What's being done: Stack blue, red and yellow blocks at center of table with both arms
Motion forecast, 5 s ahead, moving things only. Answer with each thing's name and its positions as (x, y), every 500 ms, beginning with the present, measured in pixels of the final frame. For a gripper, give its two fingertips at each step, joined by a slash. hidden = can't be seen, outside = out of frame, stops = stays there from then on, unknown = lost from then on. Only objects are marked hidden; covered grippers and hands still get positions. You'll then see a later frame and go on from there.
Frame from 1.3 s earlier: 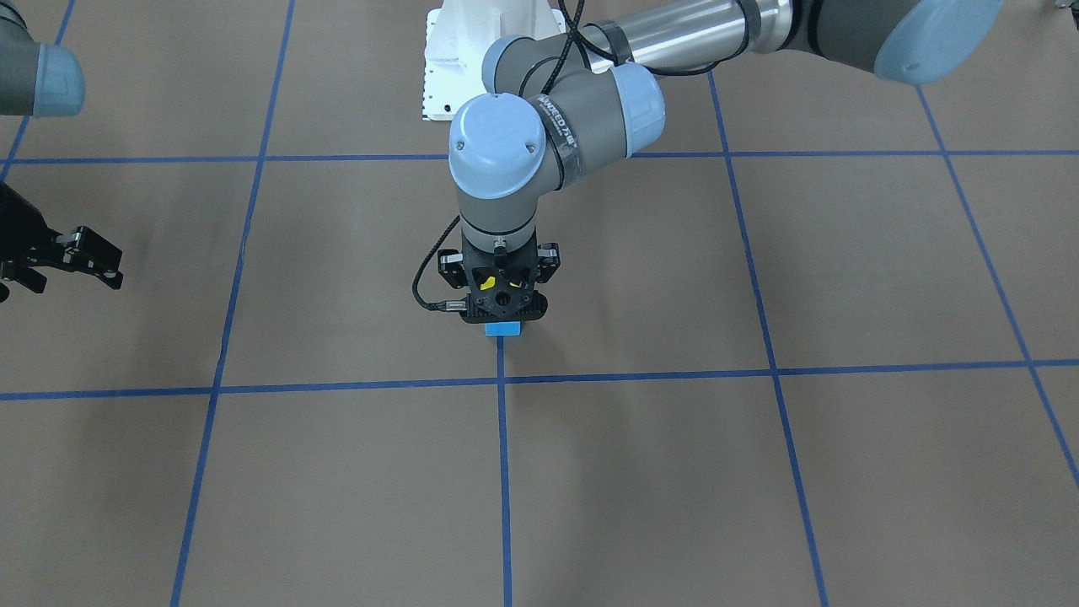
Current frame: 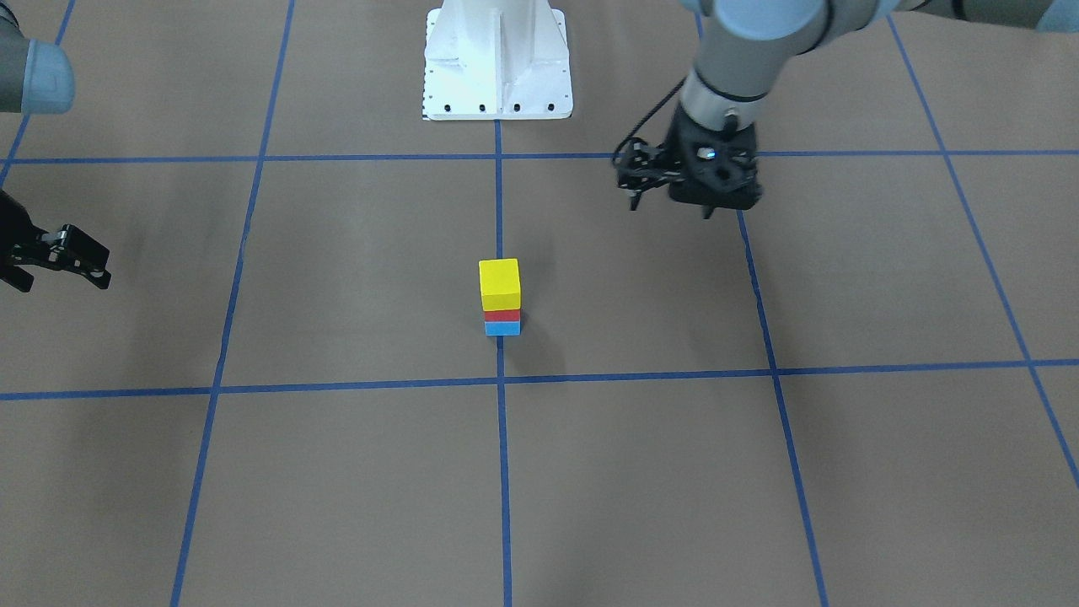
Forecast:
robot's left gripper: (701, 217)/(635, 209) (937, 225)/(868, 211) outside/(1012, 233) outside/(1042, 232) outside/(1041, 231) outside/(1042, 231) outside/(1041, 228) outside/(1044, 226) outside/(1068, 235) outside outside
robot's right gripper: (105, 284)/(33, 287) (45, 284)/outside outside outside outside outside outside outside outside outside outside

